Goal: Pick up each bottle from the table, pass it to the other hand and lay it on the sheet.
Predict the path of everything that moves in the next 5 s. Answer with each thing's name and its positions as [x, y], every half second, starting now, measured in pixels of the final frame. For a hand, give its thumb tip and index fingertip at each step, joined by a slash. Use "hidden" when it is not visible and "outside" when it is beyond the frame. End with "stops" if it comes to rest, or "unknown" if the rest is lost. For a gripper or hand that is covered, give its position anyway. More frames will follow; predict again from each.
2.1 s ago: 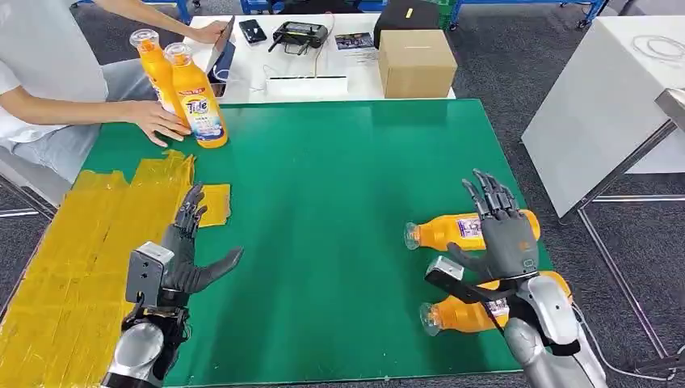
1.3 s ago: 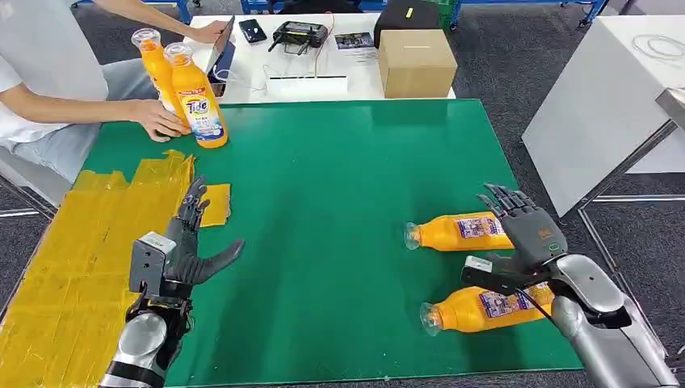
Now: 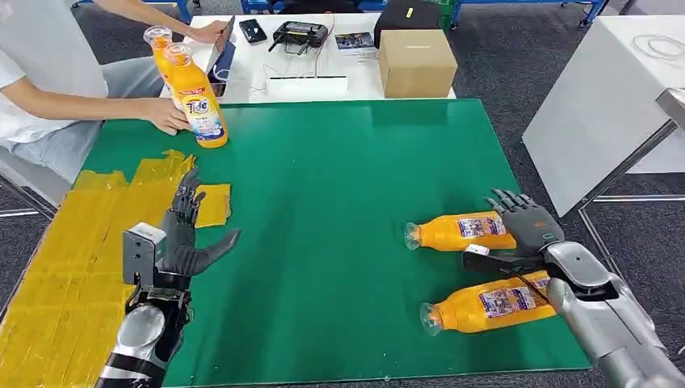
orange detergent bottle: [475, 232] [475, 232] [475, 232] [478, 235] [476, 233] [437, 207] [408, 186] [356, 198] [321, 209] [308, 214] [294, 219]
left robot hand: [238, 230]/[197, 167] [238, 229]/[196, 166] [238, 227]/[197, 165] [244, 225]/[205, 163] [246, 226]/[207, 167] [247, 233]/[208, 174] [261, 240]/[224, 177] [276, 236]/[243, 169] [283, 235]/[254, 169] [289, 243]/[264, 172] [296, 250]/[275, 174]
right robot hand: [487, 252]/[486, 198] [490, 251]/[489, 200] [494, 247]/[490, 199] [502, 250]/[502, 212] [503, 249]/[505, 213] [473, 234]/[469, 189] [406, 225]/[438, 185] [346, 237]/[385, 201] [322, 252]/[353, 204] [314, 259]/[341, 210] [306, 266]/[328, 215]
human hand on the left: [180, 109]/[190, 126] [167, 96]/[172, 104] [169, 89]/[176, 101] [170, 89]/[178, 102] [171, 91]/[180, 105] [171, 91]/[180, 106] [169, 88]/[179, 102] stops

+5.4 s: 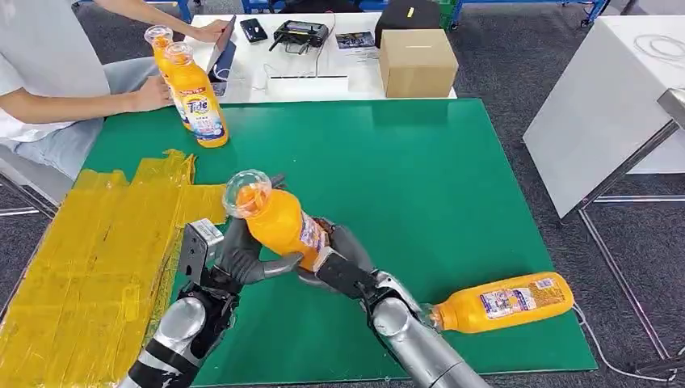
orange detergent bottle: [283, 224] [276, 232] [270, 239] [258, 233] [210, 214] [172, 211] [176, 215] [172, 217] [172, 220] [174, 224] [175, 228]
left robot hand: [301, 257]/[284, 177] [300, 258]/[283, 194] [298, 258]/[282, 208] [289, 250]/[268, 201] [243, 222]/[214, 182] [201, 218]/[188, 181] [204, 220]/[199, 186] [200, 223]/[194, 188] [198, 226]/[192, 190] [201, 228]/[195, 190] [208, 232]/[197, 189]
right robot hand: [299, 272]/[318, 220] [290, 279]/[309, 226] [283, 285]/[301, 232] [285, 285]/[306, 223] [309, 283]/[344, 187] [343, 274]/[391, 175] [345, 270]/[391, 170] [341, 266]/[386, 164] [337, 265]/[381, 164] [335, 264]/[377, 163] [336, 267]/[376, 166]

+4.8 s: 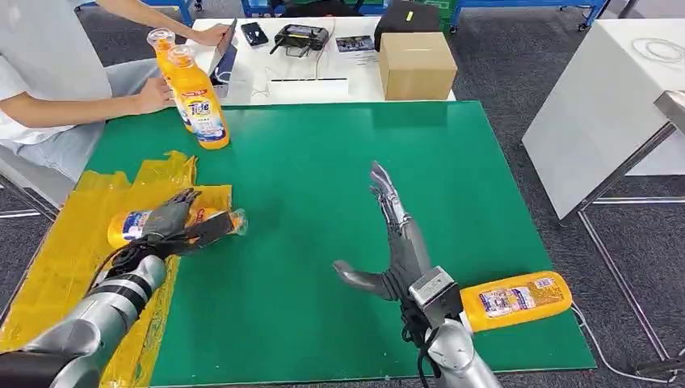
orange detergent bottle: [174, 227] [177, 229] [179, 231] [180, 231] [173, 221] [154, 185] [144, 125] [150, 109] [153, 107] stops
left robot hand: [203, 229]/[197, 190] [214, 236]/[197, 187] [225, 242]/[197, 184] [233, 248]/[200, 183] [236, 250]/[206, 184] [237, 249]/[207, 183] [237, 246]/[209, 181] [237, 244]/[210, 180] [237, 242]/[210, 177] stops
right robot hand: [334, 264]/[375, 162] [340, 272]/[378, 173] [346, 281]/[382, 183] [364, 294]/[389, 200] [391, 305]/[399, 214] [414, 305]/[416, 216] [453, 329]/[448, 241] [475, 341]/[466, 254] [495, 341]/[485, 255] [514, 342]/[505, 257] [522, 337]/[515, 260]
human hand on the left: [170, 88]/[179, 101] [170, 87]/[178, 100] [169, 86]/[178, 100] [163, 134]/[165, 150] [147, 199]/[142, 225] [132, 175]/[139, 211] [141, 142]/[166, 164] [152, 127]/[173, 142] [150, 112]/[167, 125] [148, 97]/[161, 108] [148, 94]/[159, 105]

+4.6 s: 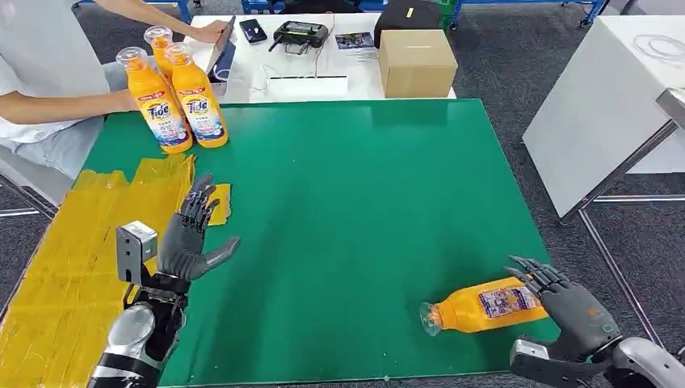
orange detergent bottle: [501, 302] [501, 302] [501, 302] [501, 302] [497, 298] [480, 279] [447, 247] [432, 221] [397, 211] [343, 219] [308, 222]
left robot hand: [238, 239]/[210, 175] [238, 237]/[210, 173] [238, 234]/[211, 171] [238, 233]/[212, 171] [240, 232]/[213, 171] [241, 234]/[215, 174] [243, 244]/[217, 181] [255, 251]/[228, 186] [277, 253]/[253, 184] [284, 250]/[260, 180] [290, 249]/[267, 181]
right robot hand: [518, 342]/[508, 257] [523, 335]/[517, 261] [529, 329]/[526, 264] [526, 322]/[521, 266] [514, 316]/[503, 267] [498, 302]/[490, 257] [463, 279]/[467, 230] [431, 256]/[456, 212] [382, 250]/[422, 212] [336, 259]/[367, 213] [306, 263]/[332, 212]

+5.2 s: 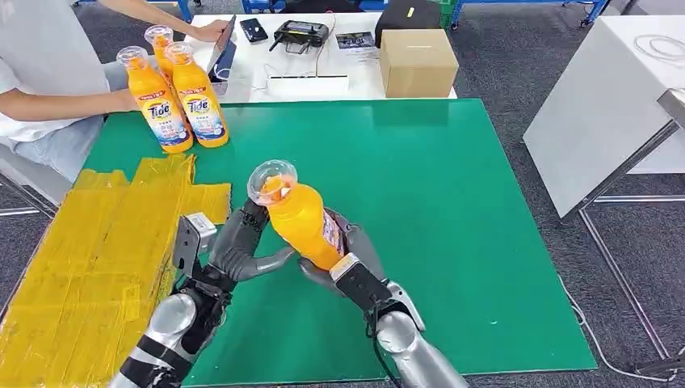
orange detergent bottle: [303, 221] [295, 224] [285, 232] [271, 240] [269, 239] [258, 230] [216, 211] [176, 202] [164, 215] [155, 227] [151, 228]
left robot hand: [293, 250]/[270, 184] [296, 257]/[274, 187] [295, 260]/[281, 184] [295, 264]/[293, 185] [294, 262]/[294, 203] [283, 244]/[272, 198] [249, 220]/[218, 181] [210, 211]/[183, 175] [193, 222]/[192, 186] [188, 231]/[185, 198] [184, 234]/[177, 197]
right robot hand: [301, 262]/[327, 210] [296, 267]/[320, 214] [290, 275]/[310, 222] [283, 285]/[298, 229] [279, 284]/[297, 229] [278, 289]/[300, 214] [296, 283]/[331, 190] [327, 270]/[376, 171] [343, 260]/[393, 158] [336, 259]/[383, 152] [332, 260]/[378, 153]
human hand on the left: [148, 94]/[159, 105] [148, 94]/[159, 105] [148, 94]/[159, 105] [148, 94]/[159, 105] [148, 94]/[159, 105] [148, 94]/[159, 105] [148, 94]/[159, 105] [148, 94]/[159, 105] [148, 94]/[159, 105] [148, 94]/[159, 105] [143, 117]/[150, 133]

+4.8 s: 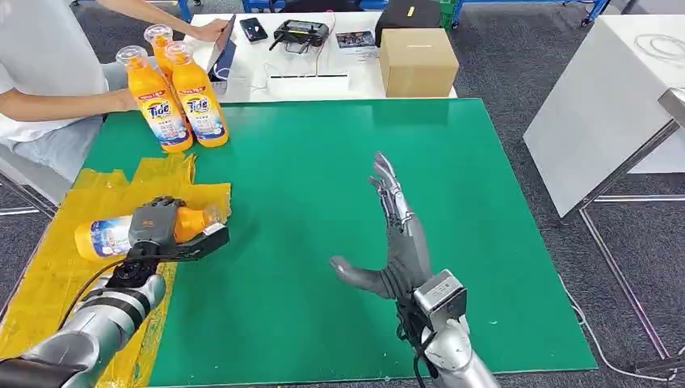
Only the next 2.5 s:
orange detergent bottle: [150, 230] [152, 225] [151, 215] [133, 180] [105, 124] [112, 114]
left robot hand: [182, 236]/[177, 199] [188, 232]/[178, 194] [200, 231]/[183, 188] [234, 247]/[199, 184] [255, 274]/[214, 199] [272, 296]/[248, 225]
right robot hand: [332, 260]/[378, 153] [332, 259]/[378, 153] [336, 260]/[384, 157] [360, 272]/[414, 177] [384, 286]/[448, 198] [386, 293]/[448, 212]
human hand on the left: [148, 94]/[159, 105] [136, 151]/[136, 176] [124, 196]/[114, 230] [110, 182]/[109, 209] [109, 145]/[127, 166] [97, 119]/[97, 134]

